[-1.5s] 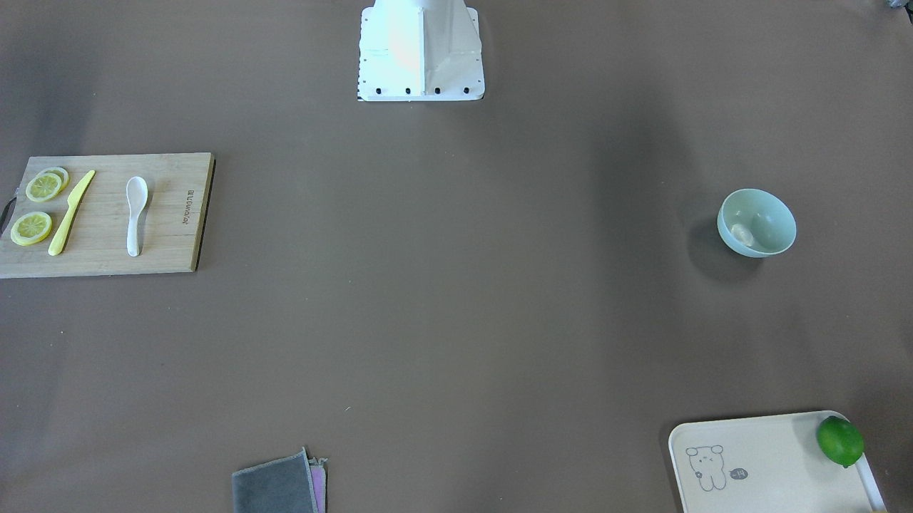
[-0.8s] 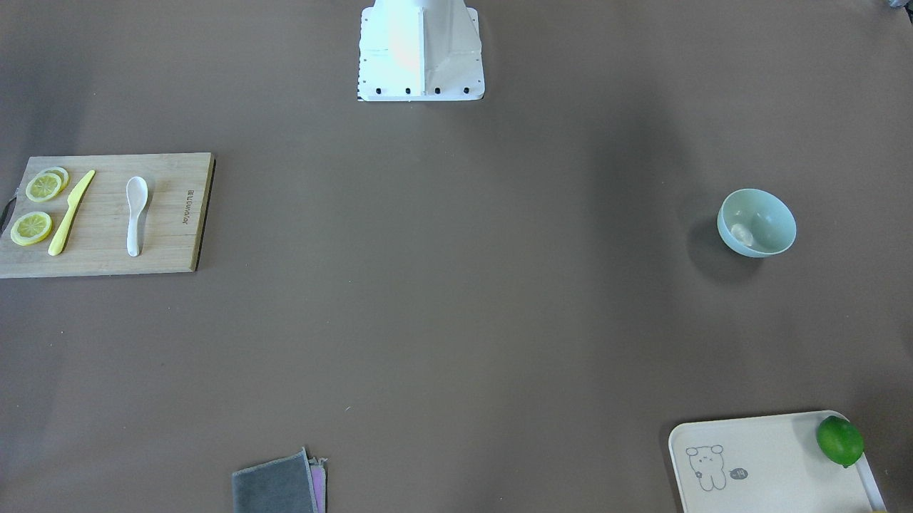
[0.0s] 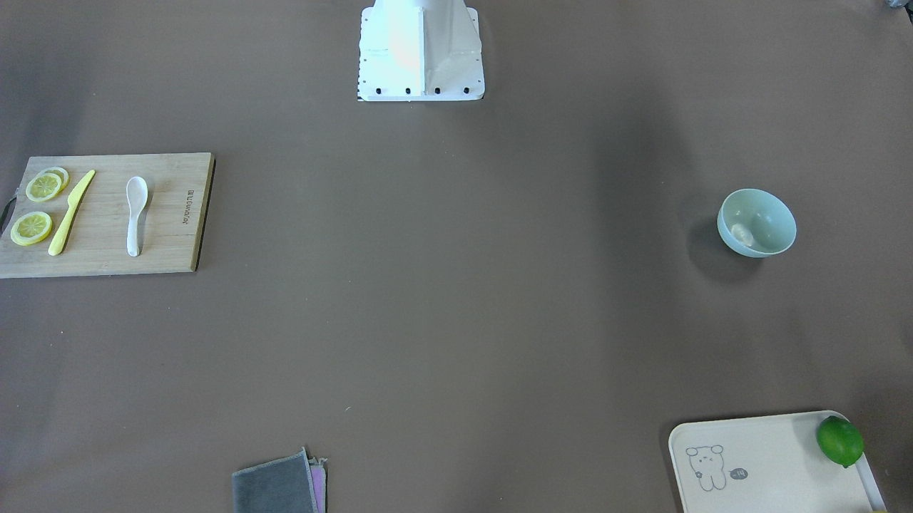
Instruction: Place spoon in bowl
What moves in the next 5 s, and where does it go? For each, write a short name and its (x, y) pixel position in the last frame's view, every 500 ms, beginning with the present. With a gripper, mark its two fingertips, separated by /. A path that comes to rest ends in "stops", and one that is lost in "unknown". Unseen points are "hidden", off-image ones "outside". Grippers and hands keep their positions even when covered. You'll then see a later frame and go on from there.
pale green bowl: (756, 222) (756, 222) (756, 222) (756, 222) (756, 222) (756, 222) (756, 222) (754, 222) (751, 222) (725, 222) (645, 218)
robot's left gripper: outside outside outside outside outside/(911, 166) (890, 203)/(843, 201) (842, 222)/(799, 219) (823, 234)/(789, 231) (800, 235)/(771, 230) (771, 233)/(768, 232) (687, 227)/(685, 227)
robot's right gripper: outside outside outside outside outside outside outside outside outside outside (41, 206)/outside

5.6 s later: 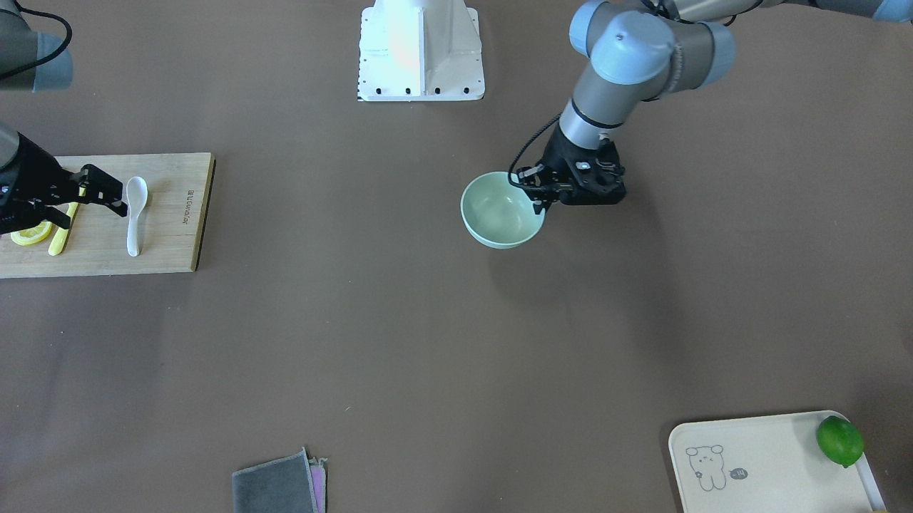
pale green bowl: (502, 209) (460, 200) (419, 191) stops
white spoon: (135, 211) (135, 211) (135, 211) (134, 212) (146, 217) (212, 208) (326, 186) (385, 183) (403, 190) (411, 198) (417, 205)
robot's left gripper: (541, 212)/(539, 212) (472, 198)/(470, 198) (458, 192)/(456, 192) (455, 192)/(453, 192) (463, 191)/(443, 191) (531, 192)/(481, 188) (653, 209)/(602, 201) (704, 222)/(651, 211) (704, 228)/(651, 217) (703, 230)/(650, 219) (711, 230)/(659, 219)
robot's right gripper: (126, 212)/(73, 223) (159, 216)/(110, 226) (156, 225)/(117, 232) (147, 228)/(129, 232) (148, 231)/(139, 233) (190, 238)/(180, 240) (326, 209)/(316, 209) (402, 189)/(393, 190) (409, 205)/(400, 205) (425, 211)/(391, 209) (384, 204)/(333, 202)

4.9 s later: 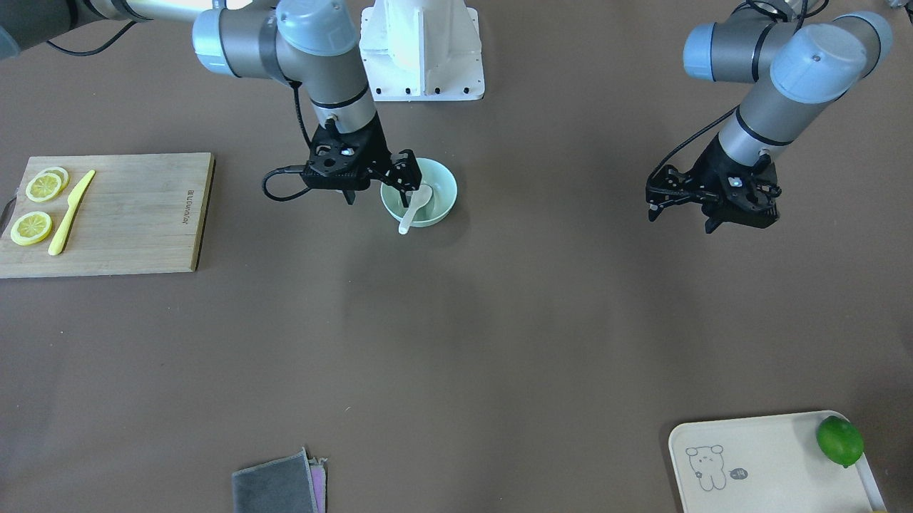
robot's left gripper: (706, 229)/(654, 218) (766, 232)/(711, 218) (896, 214)/(835, 199) outside outside outside outside outside outside stops
robot's right gripper: (405, 206)/(354, 203) (276, 199)/(219, 203) (98, 201)/(35, 212) outside outside outside outside outside stops

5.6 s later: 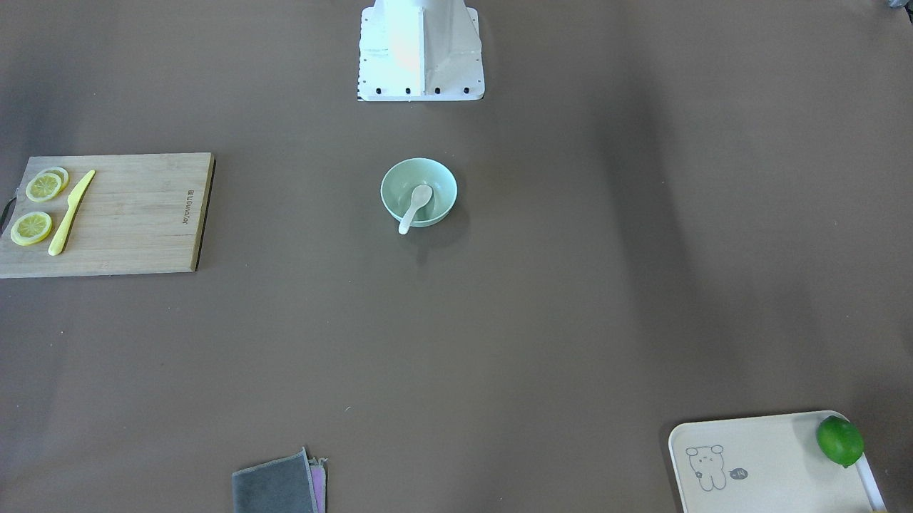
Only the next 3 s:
robot's left gripper: outside outside outside outside outside/(912, 125) outside outside

